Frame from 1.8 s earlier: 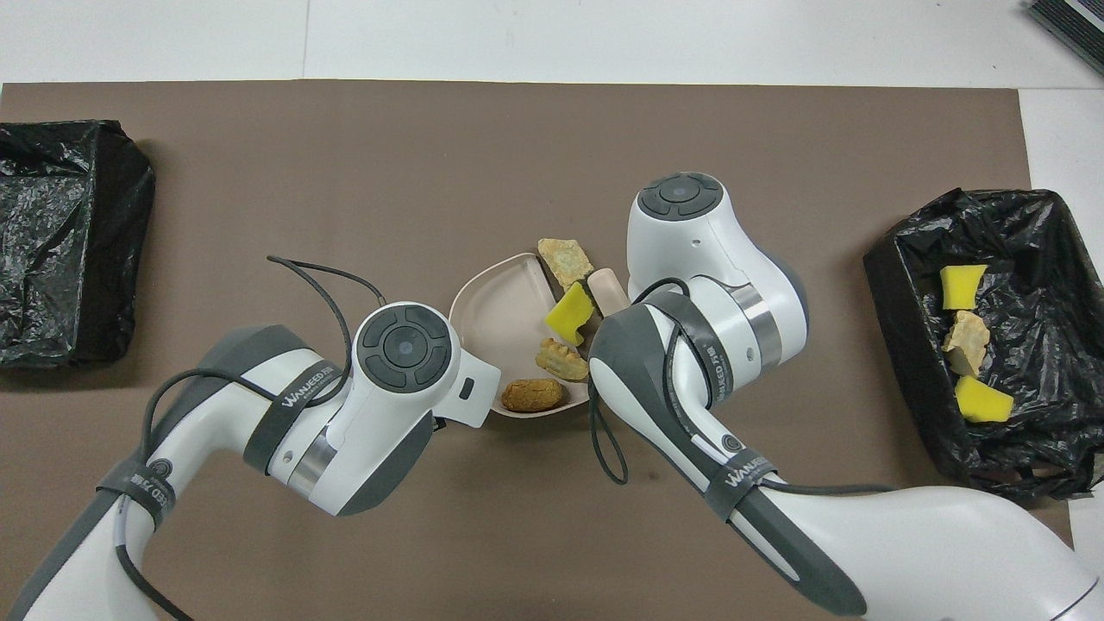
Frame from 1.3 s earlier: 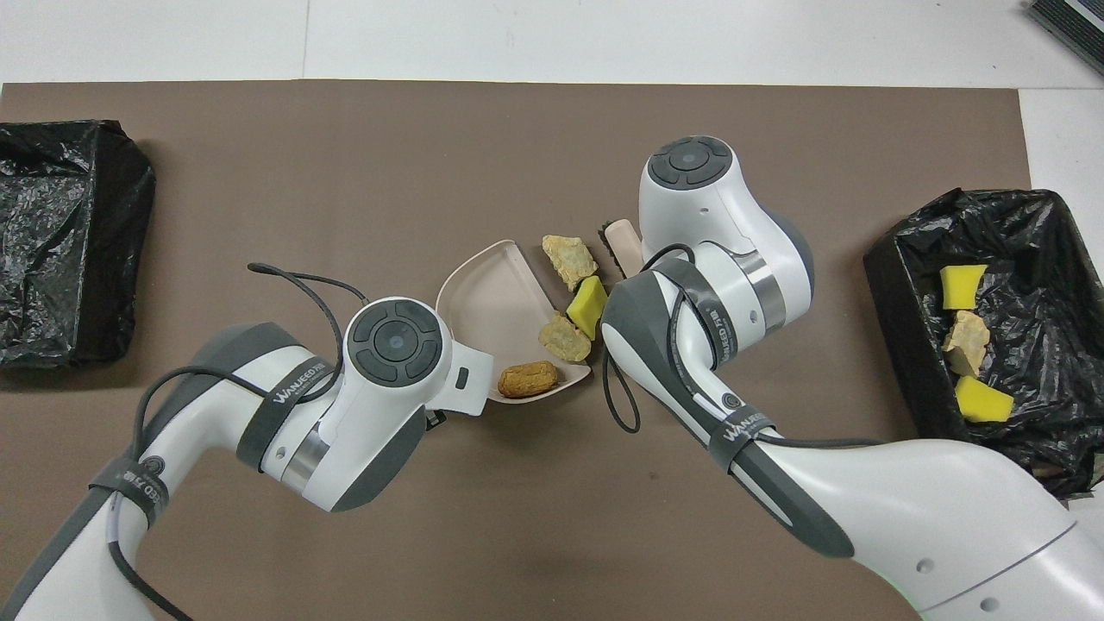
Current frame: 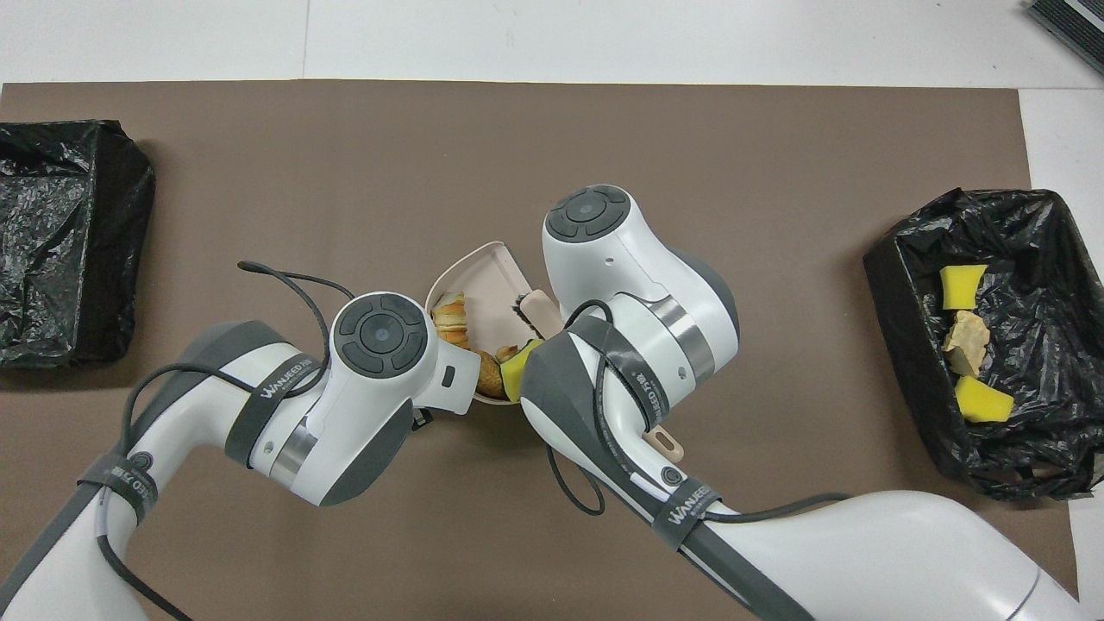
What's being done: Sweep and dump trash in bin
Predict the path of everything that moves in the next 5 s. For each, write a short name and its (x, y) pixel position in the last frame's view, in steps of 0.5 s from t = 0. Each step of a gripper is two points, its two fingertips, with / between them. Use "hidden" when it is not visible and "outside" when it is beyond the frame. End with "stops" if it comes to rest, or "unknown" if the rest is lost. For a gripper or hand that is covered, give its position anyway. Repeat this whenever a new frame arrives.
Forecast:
beige dustpan: (480, 331) (477, 332) (485, 342) (488, 345) (503, 360) (503, 364) (498, 364) (494, 364) (494, 365) (510, 366) (513, 370)
beige hand brush: (600, 374) (608, 359) (598, 364) (590, 367) (654, 359) (649, 370) (622, 387) (606, 394) (591, 391) (558, 389) (600, 389)
yellow sponge piece: (521, 367) (541, 354) (564, 361) hidden (593, 367) (580, 361) (563, 352) (557, 348) (550, 348) (524, 345) (532, 347)
striped croissant piece: (450, 321) (451, 320) (461, 326) (464, 329) (481, 338) (480, 340) (474, 340) (470, 340) (471, 342) (486, 344) (489, 347)
brown nugget: (485, 373) (483, 374) (485, 383) (486, 386) (496, 399) (491, 401) (481, 399) (475, 398) (476, 399) (494, 401) (497, 405)
pale yellow nugget: (512, 362) (529, 366) (538, 373) (540, 376) (551, 397) (547, 401) (539, 399) (534, 398) (531, 399) (530, 400) (539, 407)
robot's left gripper: (404, 390)/(393, 371) (395, 377)/(387, 357) (396, 376)/(391, 356) (409, 382)/(406, 361) (415, 386)/(412, 365) (414, 387)/(412, 366) (407, 385)/(405, 364) (391, 379)/(390, 358) (393, 380)/(392, 359) (421, 385)/(419, 364) (419, 387)/(417, 366)
robot's right gripper: (632, 398)/(619, 410) (639, 381)/(626, 393) (624, 394)/(609, 403) (637, 390)/(620, 396) (678, 407)/(660, 410) (587, 442)/(569, 444) (600, 437)/(583, 439) (624, 426)/(607, 427) (609, 423)/(591, 424) (547, 424)/(530, 423) (621, 421)/(602, 420)

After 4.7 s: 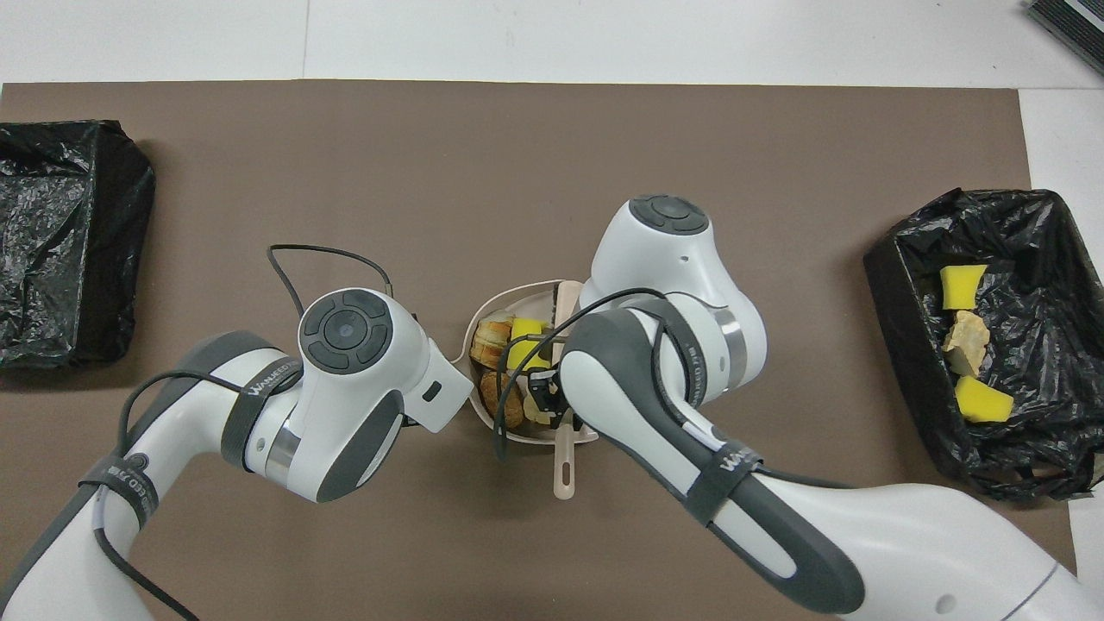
beige dustpan: (519, 364) (508, 375) (357, 331) (249, 298) (98, 249) (5, 219) hidden hidden hidden (232, 257) (381, 263)
beige hand brush: (566, 388) (633, 390) (784, 410) (838, 434) (748, 461) (624, 517) (562, 562) (562, 553) stops
yellow sponge piece: (530, 343) (535, 351) (383, 303) (276, 268) (109, 225) (26, 204) (57, 202) (64, 189) (64, 185) hidden (64, 185)
striped croissant piece: (492, 343) (487, 351) (326, 306) (216, 275) hidden hidden (17, 224) (35, 236) (34, 229) hidden (34, 229)
brown nugget: (502, 400) (492, 410) (334, 370) (230, 342) hidden hidden hidden hidden hidden hidden hidden
pale yellow nugget: (538, 400) (540, 413) (388, 373) (286, 343) (123, 298) (10, 280) (6, 296) (15, 304) (14, 307) hidden hidden
robot's left gripper: (421, 383)/(420, 362) (400, 390)/(400, 369) (236, 351)/(235, 327) (33, 314)/(26, 288) outside outside outside outside outside (114, 286)/(108, 263) (329, 339)/(312, 325)
robot's right gripper: (571, 424)/(553, 422) (661, 433)/(641, 432) (812, 443)/(793, 445) (853, 483)/(834, 485) (723, 501)/(705, 503) (602, 563)/(583, 564) (590, 582)/(571, 584) (587, 583)/(551, 587) (630, 499)/(560, 501) (763, 383)/(694, 392) (903, 302)/(827, 313)

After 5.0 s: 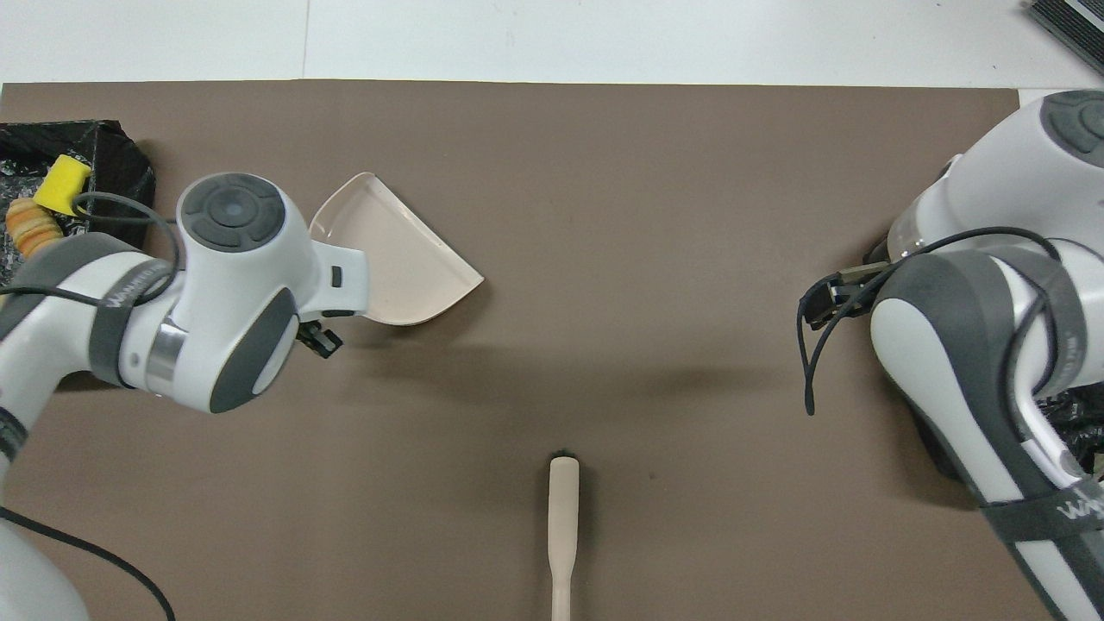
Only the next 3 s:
beige dustpan: (376, 262) (453, 280) (495, 291) (518, 297) stops
robot's left gripper: (318, 336)/(301, 321) (455, 366)/(434, 362) (522, 373)/(501, 373) (526, 360)/(467, 362) (356, 343)/(285, 339) (177, 329)/(92, 324) (60, 314)/outside
robot's right gripper: (895, 306)/(820, 317) (1005, 278)/(920, 281) (1048, 296)/(953, 299) (1063, 300)/(966, 301) (1063, 311)/(966, 310) (1086, 311)/(986, 309) (1082, 301)/(982, 299)

